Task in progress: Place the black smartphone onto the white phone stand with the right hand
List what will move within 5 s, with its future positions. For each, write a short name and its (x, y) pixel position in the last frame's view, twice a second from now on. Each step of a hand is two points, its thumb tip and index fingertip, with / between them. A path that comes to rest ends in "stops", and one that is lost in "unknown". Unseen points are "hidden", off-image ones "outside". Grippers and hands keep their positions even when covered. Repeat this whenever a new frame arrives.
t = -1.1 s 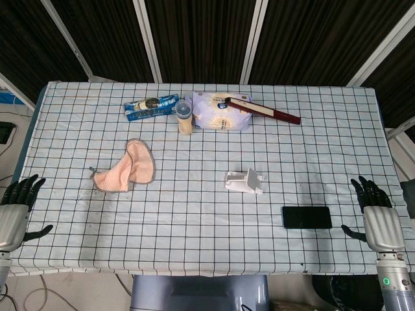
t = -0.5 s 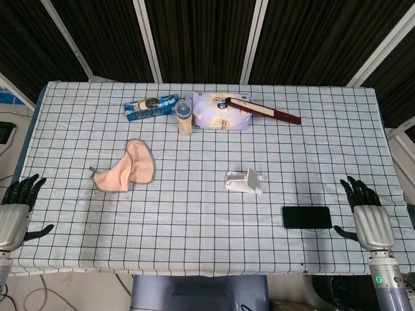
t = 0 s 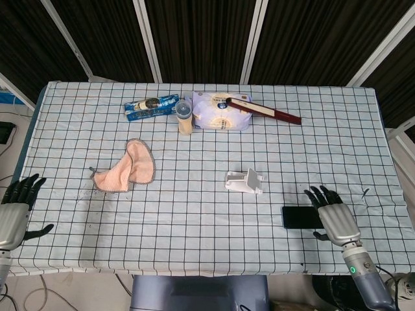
black smartphone: (307, 217) (307, 217) (307, 217) (307, 217) (307, 218) (306, 218) (304, 220) (295, 209) (279, 182) (268, 174) (268, 171)
right robot hand: (314, 233)/(305, 190) (302, 231)/(291, 195) (302, 231)/(294, 199) (303, 231)/(297, 202) (302, 230)/(298, 204) (302, 231)/(297, 205) (299, 232)/(294, 206) (289, 223)/(288, 197) (273, 195)/(276, 170) (263, 183)/(269, 162) (262, 180)/(270, 160)

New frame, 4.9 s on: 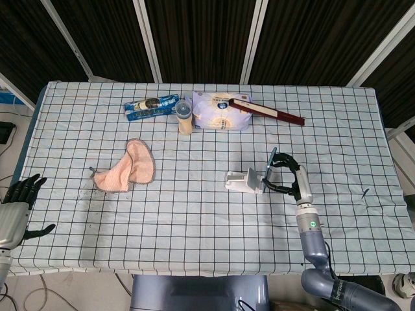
black smartphone: (268, 171) (265, 172) (264, 172) (261, 174) (261, 174) (259, 175) (257, 176) (255, 177) (251, 178) (247, 178) (247, 178)
right robot hand: (263, 179)/(270, 160) (259, 181)/(267, 162) (259, 181)/(266, 162) (257, 181)/(264, 164) (256, 183)/(263, 164) (255, 185)/(261, 166) (251, 186)/(258, 165) (250, 188)/(256, 165) (247, 191)/(253, 165) (249, 193)/(257, 158) (257, 193)/(272, 153)

